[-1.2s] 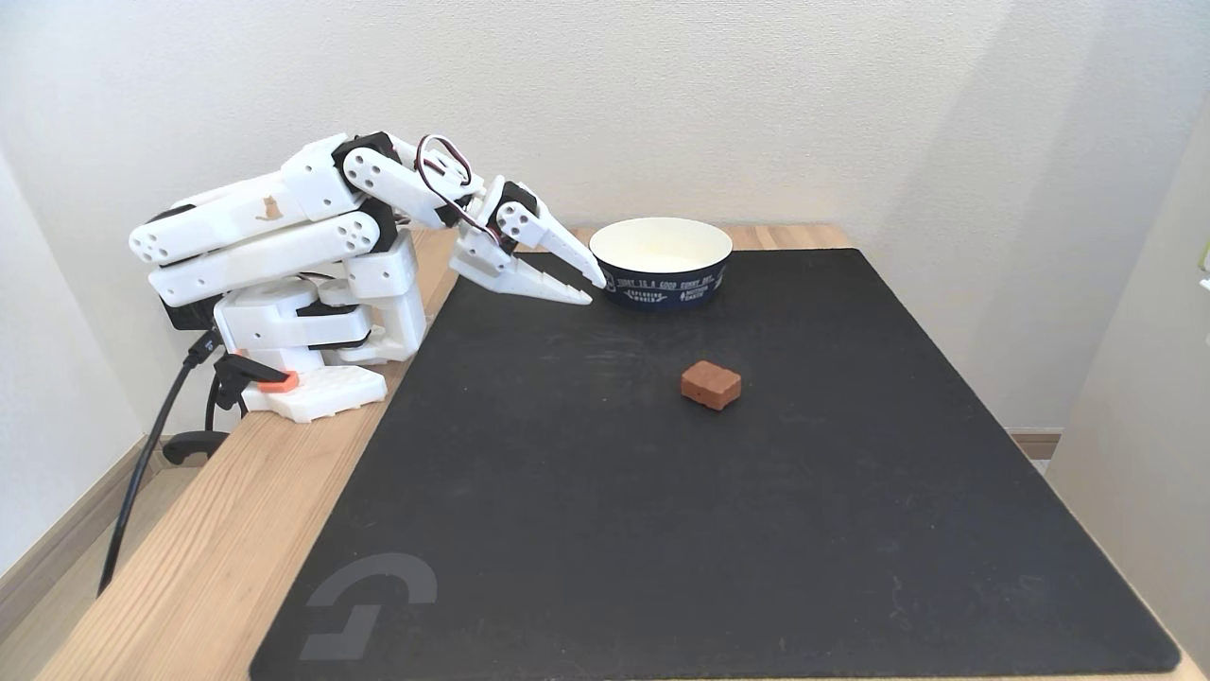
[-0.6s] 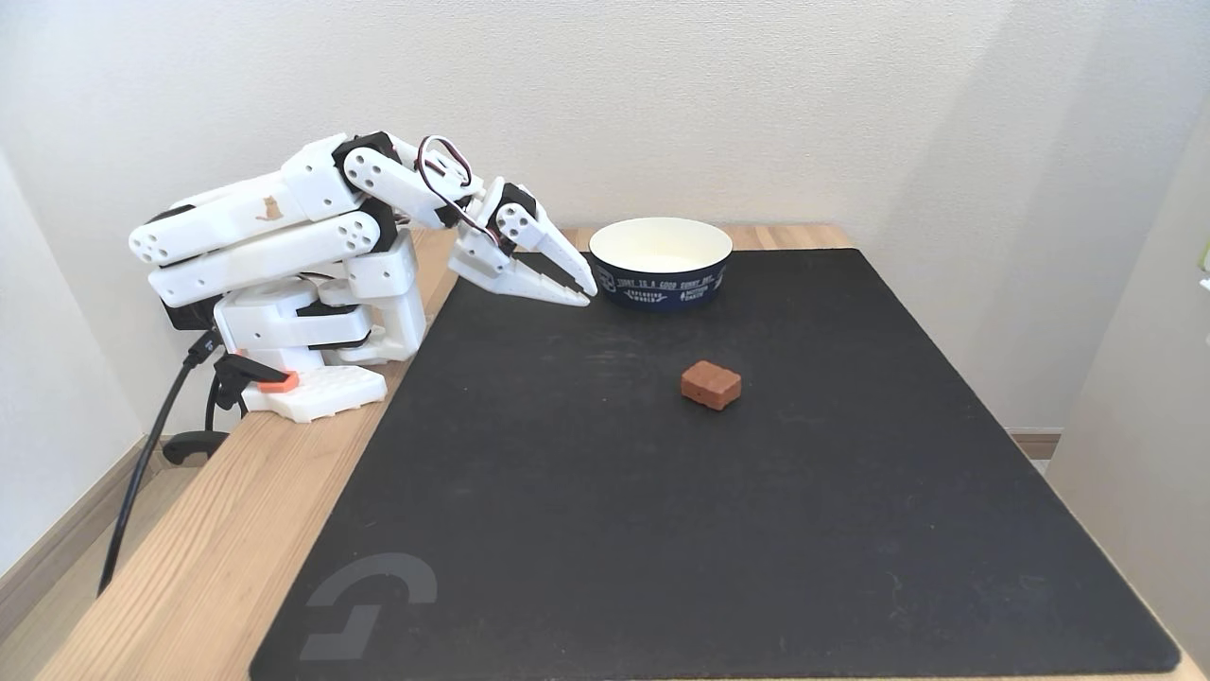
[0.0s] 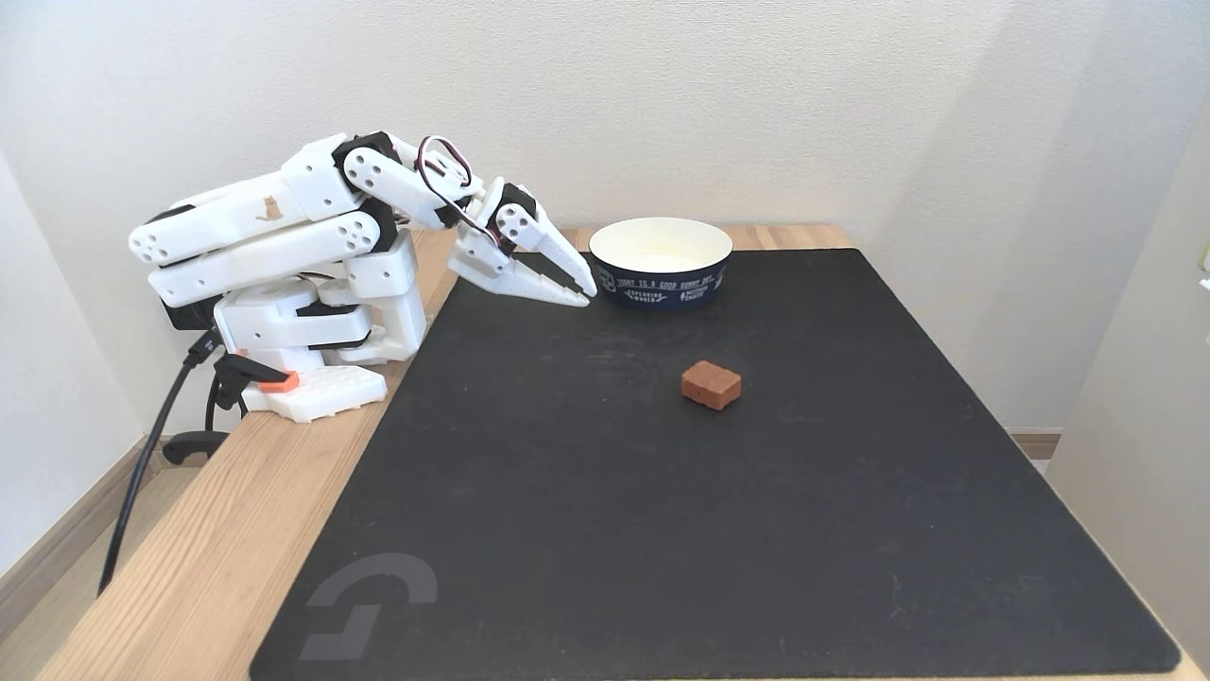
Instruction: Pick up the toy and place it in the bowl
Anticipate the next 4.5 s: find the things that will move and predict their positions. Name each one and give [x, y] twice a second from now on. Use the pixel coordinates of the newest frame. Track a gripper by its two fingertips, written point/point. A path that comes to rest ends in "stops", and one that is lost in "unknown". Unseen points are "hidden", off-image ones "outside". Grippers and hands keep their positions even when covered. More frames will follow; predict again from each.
brown toy block: [711, 384] [711, 384] [711, 384] [711, 384] [711, 385] [704, 365] [681, 294] [658, 238] [650, 251] [643, 261]
white robot gripper: [588, 303]/[596, 293] [588, 303]/[631, 244] [630, 353]/[678, 300] [673, 404]/[724, 356] [690, 417]/[738, 376] [685, 387]/[724, 351] [667, 312]/[699, 279] [645, 258]/[670, 228] [628, 273]/[645, 254] [614, 286]/[624, 274]

